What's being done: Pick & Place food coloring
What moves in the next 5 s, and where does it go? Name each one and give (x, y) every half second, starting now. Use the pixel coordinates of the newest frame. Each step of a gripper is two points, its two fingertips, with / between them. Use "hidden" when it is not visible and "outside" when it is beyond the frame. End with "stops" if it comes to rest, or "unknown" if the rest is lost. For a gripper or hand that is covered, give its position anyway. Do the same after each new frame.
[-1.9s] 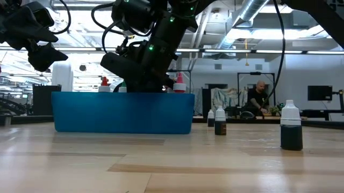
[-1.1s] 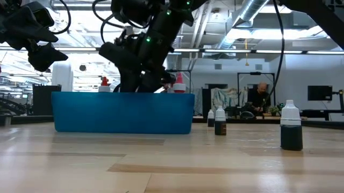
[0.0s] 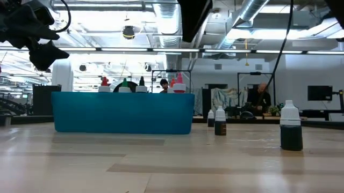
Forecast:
white-capped dark dropper bottle: (291, 127) (291, 127) (291, 127) (291, 127) (291, 127) (283, 126) (273, 125) (266, 126) (259, 127) (250, 130) (240, 132)
robot's left gripper: (68, 56)/(59, 39) (67, 56)/(61, 37) (77, 32)/(67, 7) (81, 44)/(70, 20) stops
robot's right gripper: (187, 41)/(189, 42) (218, 47)/(219, 48) (259, 8)/(262, 17) (333, 41)/(330, 50) (307, 105)/(310, 106) (283, 108)/(289, 108) (276, 112)/(283, 111) (263, 110)/(272, 109) (262, 110)/(269, 109) (260, 112)/(267, 109) (244, 117)/(254, 113)

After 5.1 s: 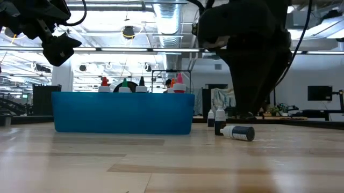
robot's left gripper: (81, 43)/(70, 19) (82, 42)/(70, 19) (82, 42)/(70, 19) (82, 42)/(70, 19) (82, 42)/(70, 19) (83, 43)/(72, 20) (83, 43)/(72, 20) (83, 43)/(72, 20) (83, 43)/(72, 20) (83, 43)/(72, 20) (86, 30)/(74, 5)
robot's right gripper: (244, 114)/(254, 112) (233, 115)/(245, 113) (236, 116)/(247, 113) (241, 133)/(253, 128) (251, 141)/(257, 137) (251, 141)/(255, 139) (252, 138)/(260, 133) (245, 137)/(253, 133) (241, 134)/(243, 133) (246, 108)/(248, 110) outside

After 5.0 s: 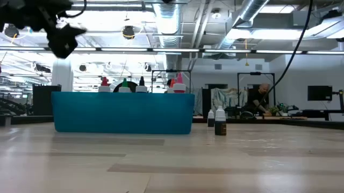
robot's left gripper: (86, 30)/(74, 5) outside (104, 1)/outside (108, 6)/outside (97, 1)/outside (103, 3)/outside (108, 1)/outside (108, 2)/outside outside outside (109, 0)/outside
robot's right gripper: outside outside outside outside outside outside outside outside outside outside (110, 8)/(115, 20)

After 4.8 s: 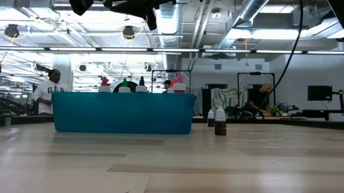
white-capped dark dropper bottle: (106, 1) (106, 1) (106, 19) (107, 48) (100, 78) hidden hidden hidden hidden hidden hidden
robot's left gripper: outside (108, 1)/outside (109, 21)/(109, 18) (116, 42)/(116, 40) (104, 75)/(104, 72) (102, 99)/(102, 99) (101, 107)/(102, 107) (95, 111)/(96, 111) (95, 111)/(95, 111) (97, 109)/(99, 110) (105, 85)/(107, 85)
robot's right gripper: outside/(109, 7) (118, 20)/(124, 35) (132, 31)/(137, 45) (158, 28)/(161, 42) (162, 19)/(165, 34) (160, 17)/(163, 32) (161, 11)/(163, 27) stops

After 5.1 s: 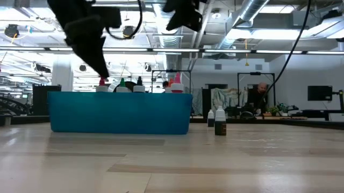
robot's left gripper: (107, 77)/(109, 77) (92, 54)/(96, 53) (80, 51)/(84, 47) (74, 59)/(77, 52) (69, 66)/(73, 59) (71, 64)/(75, 58) stops
robot's right gripper: (166, 14)/(168, 29) (198, 51)/(199, 57) (219, 59)/(220, 63) (218, 90)/(220, 92) (213, 98)/(216, 99) (212, 98)/(214, 99) (212, 99)/(215, 100) (215, 100)/(218, 102) (206, 105)/(209, 107) (210, 117)/(212, 118) (206, 118)/(209, 118)

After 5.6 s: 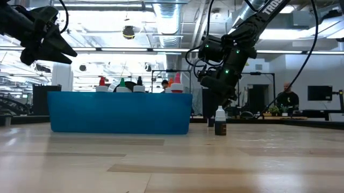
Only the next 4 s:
white-capped dark dropper bottle: (211, 118) (209, 115) (199, 91) (188, 60) (170, 36) (154, 33) (151, 47) (151, 65) (152, 82)
robot's right gripper: (208, 118)/(210, 119) (209, 118)/(211, 118) (199, 92)/(200, 93) (187, 59)/(187, 61) (170, 33)/(170, 35) (156, 21)/(157, 24) (144, 66)/(146, 68) (150, 83)/(154, 83) (147, 81)/(151, 82)

